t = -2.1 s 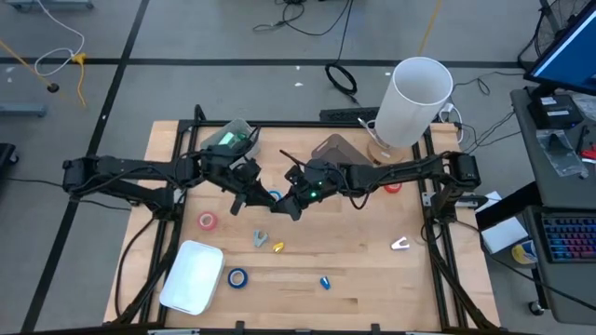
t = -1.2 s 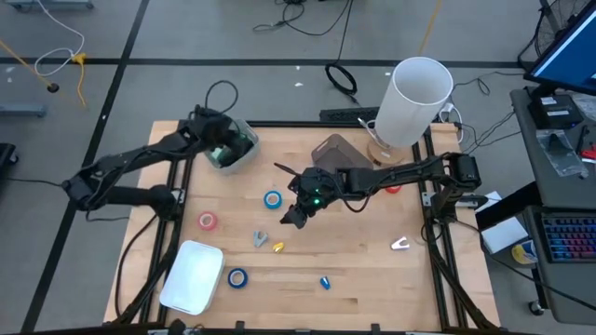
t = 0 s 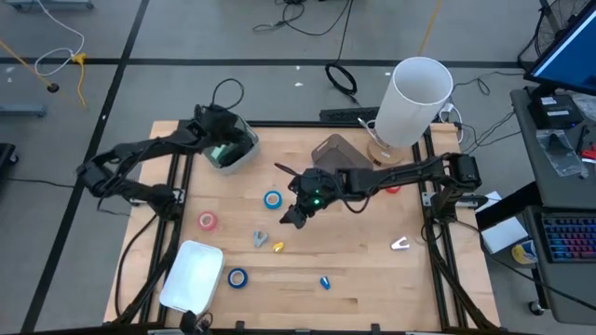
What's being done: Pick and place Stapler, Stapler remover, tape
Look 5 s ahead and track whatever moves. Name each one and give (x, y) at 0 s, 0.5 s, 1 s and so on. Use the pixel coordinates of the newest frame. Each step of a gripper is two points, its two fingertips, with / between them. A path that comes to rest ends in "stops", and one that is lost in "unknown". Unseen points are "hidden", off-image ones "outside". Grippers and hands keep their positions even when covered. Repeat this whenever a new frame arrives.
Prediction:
robot's left gripper: (240, 130)/(248, 135) (248, 161)/(251, 168) (244, 188)/(246, 195) (246, 185)/(248, 194) (246, 183)/(247, 193) (238, 184)/(239, 194) (238, 184)/(239, 193) (238, 183)/(239, 193) (238, 183)/(240, 192) (238, 183)/(240, 193) (240, 191)/(240, 200)
robot's right gripper: (281, 221)/(284, 217) (289, 241)/(290, 234) (322, 263)/(325, 256) (320, 272)/(327, 268) (319, 274)/(326, 271) (320, 280)/(328, 277) (321, 284)/(329, 280) (322, 284)/(330, 280) (327, 282)/(331, 279) (321, 269)/(324, 267) (286, 225)/(289, 224)

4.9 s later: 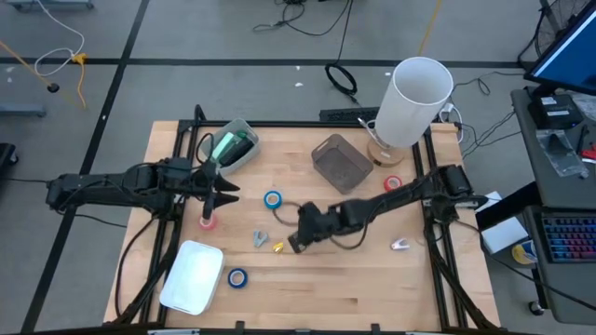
blue staple remover: hidden (264, 195) (264, 196) (264, 196) (264, 195) (263, 195) (256, 185) (242, 152) hidden hidden hidden
robot's left gripper: (240, 190)/(240, 199) (250, 197)/(247, 207) (264, 195)/(261, 205) (265, 196)/(261, 205) (271, 196)/(268, 205) (270, 200)/(269, 202) (264, 205)/(264, 207) (242, 147)/(244, 149) (237, 138)/(240, 140) (233, 139)/(236, 141) (232, 139)/(237, 143)
robot's right gripper: (297, 237)/(299, 235) (261, 189)/(262, 188) (261, 190)/(262, 189) (261, 190)/(262, 189) (261, 188)/(262, 187) (260, 189)/(262, 187) (269, 209)/(273, 206) stops

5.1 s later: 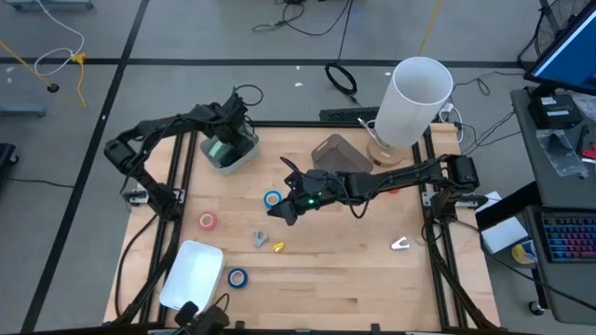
yellow staple remover: (278, 247) (278, 247) (278, 247) (278, 247) (278, 247) (278, 246) (279, 245) (279, 245) (279, 245) (279, 233) (278, 219)
robot's left gripper: (231, 138)/(238, 143) (231, 140)/(238, 147) (236, 167)/(240, 176) (237, 185)/(240, 192) (237, 183)/(241, 189) (237, 182)/(241, 188) (237, 182)/(241, 188) (236, 180)/(241, 187) (236, 180)/(241, 187) (237, 183)/(241, 189) (254, 194)/(255, 204)
robot's right gripper: (268, 212)/(271, 208) (268, 213)/(271, 209) (280, 238)/(279, 231) (283, 238)/(280, 230) (281, 244)/(278, 236) (280, 251)/(277, 244) (280, 248)/(277, 240) (282, 247)/(279, 240) (281, 248)/(278, 241) (279, 245)/(279, 243) (278, 225)/(277, 223)

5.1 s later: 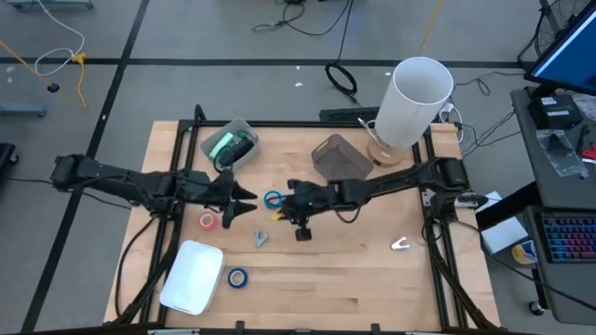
yellow staple remover: (277, 216) (279, 204) (280, 202) (280, 203) (280, 204) hidden hidden hidden hidden hidden hidden
robot's left gripper: (257, 197)/(258, 207) (269, 200)/(270, 213) (277, 200)/(280, 212) (280, 197)/(283, 209) (281, 205)/(282, 209) (263, 188)/(265, 192) (236, 154)/(238, 158) (227, 133)/(229, 136) (232, 138)/(236, 141) (233, 138)/(241, 144) (229, 142)/(237, 149)
robot's right gripper: (278, 218)/(278, 216) (282, 206)/(282, 204) (282, 204)/(282, 201) (281, 205)/(281, 203) (282, 208)/(282, 204) (287, 206)/(288, 196) (289, 206)/(291, 196) (289, 206)/(291, 196) (287, 206)/(289, 195) (287, 206)/(289, 195) (286, 211)/(287, 199)

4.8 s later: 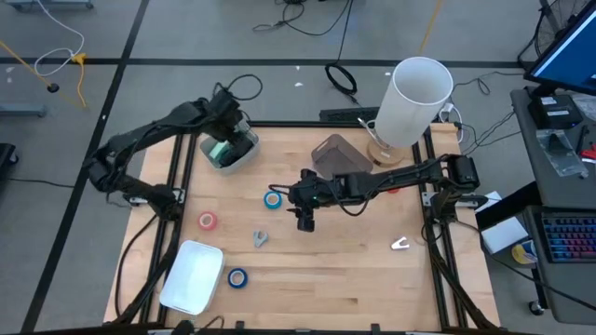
robot's left gripper: (233, 135)/(242, 142) (222, 153)/(229, 160) (222, 166)/(228, 172) (223, 169)/(229, 175) (223, 167)/(229, 174) (223, 166)/(229, 173) (223, 166)/(229, 173) (223, 166)/(229, 173) (225, 166)/(231, 173) (226, 169)/(231, 176) (226, 171)/(232, 178)
robot's right gripper: (287, 210)/(288, 198) (283, 209)/(283, 197) (276, 205)/(276, 193) (270, 210)/(269, 199) (271, 205)/(270, 194) (277, 212)/(276, 202) (279, 212)/(279, 208) (280, 210)/(280, 209) (280, 196)/(280, 195) (330, 167)/(331, 166) (339, 172)/(341, 170)

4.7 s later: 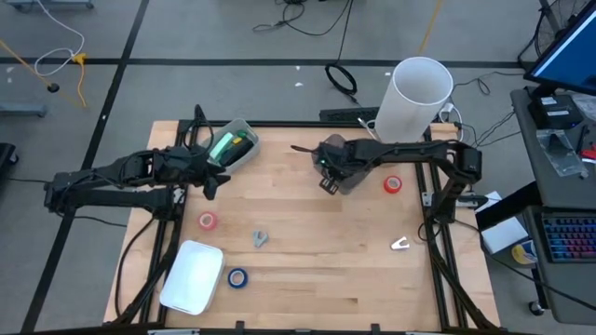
pink tape roll: (208, 221) (208, 221) (208, 221) (208, 221) (208, 221) (206, 220) (205, 219) hidden (257, 189) (271, 190) (278, 194)
robot's left gripper: (226, 170)/(232, 177) (225, 172)/(230, 179) (215, 200)/(219, 208) (202, 218)/(210, 226) (204, 220)/(213, 227) (205, 219)/(214, 227) (209, 222)/(212, 225) (236, 208)/(237, 209) (258, 190)/(258, 192) (277, 197)/(276, 198) (282, 199)/(281, 200)
robot's right gripper: (335, 173)/(336, 172) (338, 172)/(341, 169) (330, 164)/(333, 161) (324, 157)/(326, 154) (322, 159)/(324, 156) (320, 163)/(323, 160) (319, 166)/(321, 163) (312, 172)/(313, 169) (296, 173)/(297, 166) (285, 181)/(284, 166) (284, 184)/(283, 169)

